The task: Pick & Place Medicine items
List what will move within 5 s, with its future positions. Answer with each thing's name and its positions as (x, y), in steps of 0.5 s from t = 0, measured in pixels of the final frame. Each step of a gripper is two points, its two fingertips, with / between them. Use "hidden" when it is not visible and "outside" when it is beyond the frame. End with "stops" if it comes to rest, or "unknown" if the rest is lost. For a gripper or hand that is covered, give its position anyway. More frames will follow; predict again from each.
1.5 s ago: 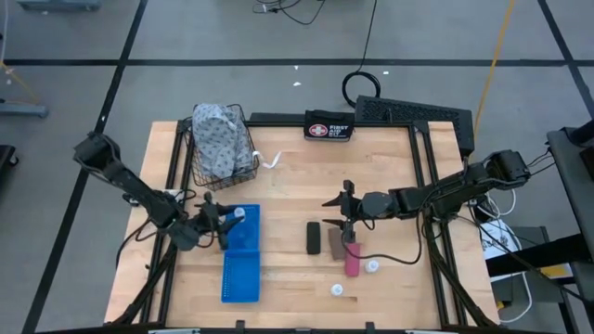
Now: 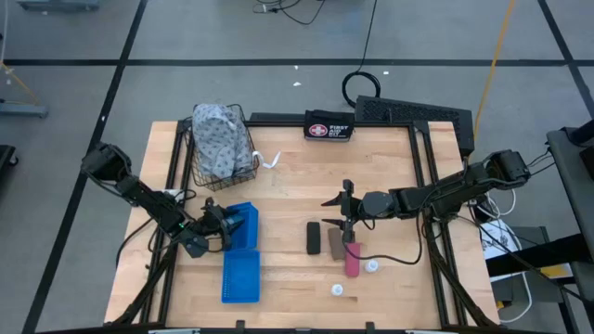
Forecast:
small clear bottle with white cap: (233, 221) (238, 224) (242, 227) (246, 229) (248, 229) (250, 229) (246, 230) stops
small white pill bottle: (371, 266) (371, 266) (371, 266) (371, 266) (371, 266) (371, 266) (371, 266) (370, 264) (367, 259) (363, 250) hidden
robot's left gripper: (241, 214)/(246, 223) (245, 213)/(250, 222) (250, 213)/(254, 220) (257, 210)/(259, 217) (242, 194)/(242, 204) (235, 171)/(239, 181) (236, 170)/(242, 185) (238, 172)/(244, 186) (238, 172)/(244, 186) (251, 172)/(256, 187) (300, 196)/(300, 216)
robot's right gripper: (321, 218)/(322, 206) (321, 218)/(322, 206) (321, 218)/(322, 206) (322, 219)/(322, 206) (356, 241)/(353, 227) (387, 252)/(388, 237) (378, 269)/(378, 256) (371, 276)/(369, 263) (365, 264)/(365, 256) (357, 250)/(357, 242) (339, 230)/(339, 222)

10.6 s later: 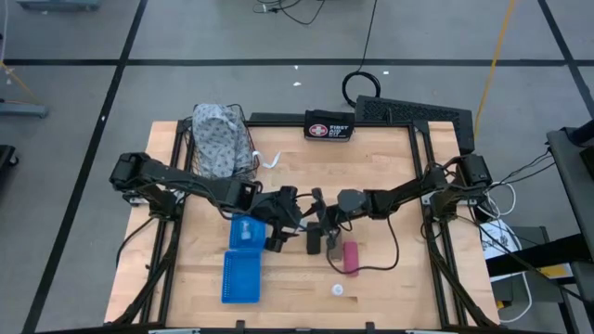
small white pill bottle: (301, 223) (302, 222) (303, 221) (315, 210) (345, 186) (375, 162) (364, 165) (342, 174) (321, 195) (314, 208) (314, 213)
robot's left gripper: (304, 217)/(300, 234) (304, 219)/(302, 228) (304, 218)/(302, 227) (296, 214)/(296, 214) (286, 209)/(286, 210) (290, 206)/(290, 207) (291, 206)/(291, 209) (300, 201)/(300, 204) (302, 194)/(302, 211) (307, 200)/(307, 221) (311, 201)/(311, 220)
robot's right gripper: (298, 228)/(296, 220) (298, 227)/(296, 218) (298, 228)/(296, 218) (298, 228)/(296, 218) (317, 210)/(317, 199) (370, 167)/(379, 155) (377, 167)/(383, 160) (350, 174)/(352, 169) (316, 209)/(316, 200) (311, 215)/(311, 206) (312, 222)/(312, 213)

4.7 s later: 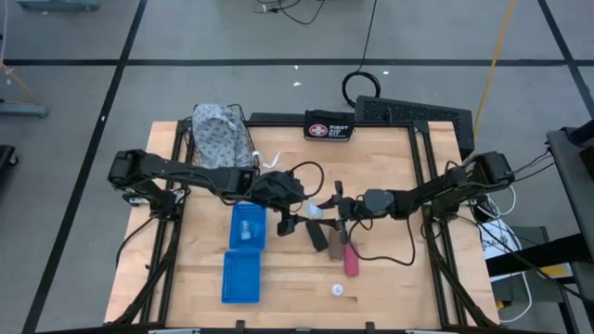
small white pill bottle: (314, 212) (314, 214) (314, 214) (308, 212) (278, 197) hidden hidden (254, 221) hidden (254, 219) (254, 219)
robot's left gripper: (309, 200)/(310, 220) (312, 202)/(312, 221) (314, 207)/(314, 218) (314, 208)/(313, 218) (266, 194)/(268, 202) (248, 205)/(251, 213) (253, 211)/(255, 218) (255, 210)/(259, 222) (254, 200)/(261, 218) (276, 188)/(280, 208) (286, 183)/(292, 202)
robot's right gripper: (312, 219)/(312, 210) (312, 222)/(312, 213) (313, 223)/(312, 214) (313, 223)/(312, 214) (313, 222)/(313, 211) (314, 222)/(313, 212) (314, 223)/(313, 212) (314, 223)/(313, 212) (318, 226)/(317, 216) (354, 266)/(353, 256) (357, 298)/(353, 281)

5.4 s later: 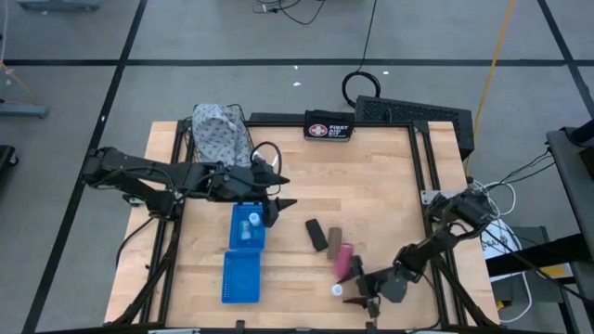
small white pill bottle: (337, 289) (336, 292) (335, 288) (333, 285) (329, 275) (319, 238) stops
pink bandage roll: (343, 261) (337, 262) (335, 261) (336, 260) (340, 258) (358, 254) (383, 251) (396, 250) stops
robot's left gripper: (291, 180)/(298, 199) (294, 182)/(301, 201) (298, 184)/(305, 203) (300, 187)/(307, 206) (303, 202)/(307, 218) (308, 220)/(308, 238) (318, 221)/(317, 239) (318, 223)/(317, 240) (320, 224)/(319, 241) (320, 226)/(319, 239) (314, 222)/(314, 231)
robot's right gripper: (342, 300)/(338, 284) (336, 295)/(333, 284) (334, 294)/(331, 282) (332, 291)/(330, 284) (327, 282)/(325, 274) (319, 242)/(319, 235) (317, 237)/(317, 230) (317, 239)/(317, 232) stops

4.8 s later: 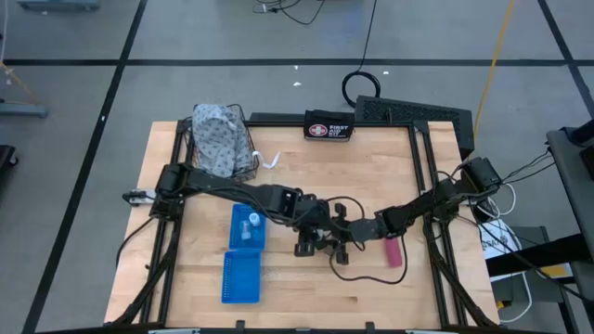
small white pill bottle: (320, 233) hidden hidden (254, 230) stops
pink bandage roll: (393, 250) (391, 250) (391, 250) (391, 250) (391, 250) (391, 250) (391, 250) (391, 250) (389, 248) (376, 230) (364, 214)
robot's left gripper: (320, 228)/(319, 237) (287, 220)/(289, 229) (254, 223)/(258, 230) (255, 226)/(258, 233) (256, 230)/(259, 237) (254, 226)/(262, 240) (261, 222)/(263, 240) (250, 194)/(250, 216) (252, 175)/(260, 195) (260, 174)/(268, 193) (262, 172)/(270, 192)
robot's right gripper: (316, 240)/(316, 232) (320, 244)/(321, 225) (320, 243)/(321, 225) (319, 243)/(321, 225) (319, 243)/(321, 225) (319, 243)/(321, 225) (330, 244)/(330, 224) (371, 243)/(374, 227) (391, 263)/(400, 252) (378, 244)/(388, 235) (365, 222)/(371, 216)

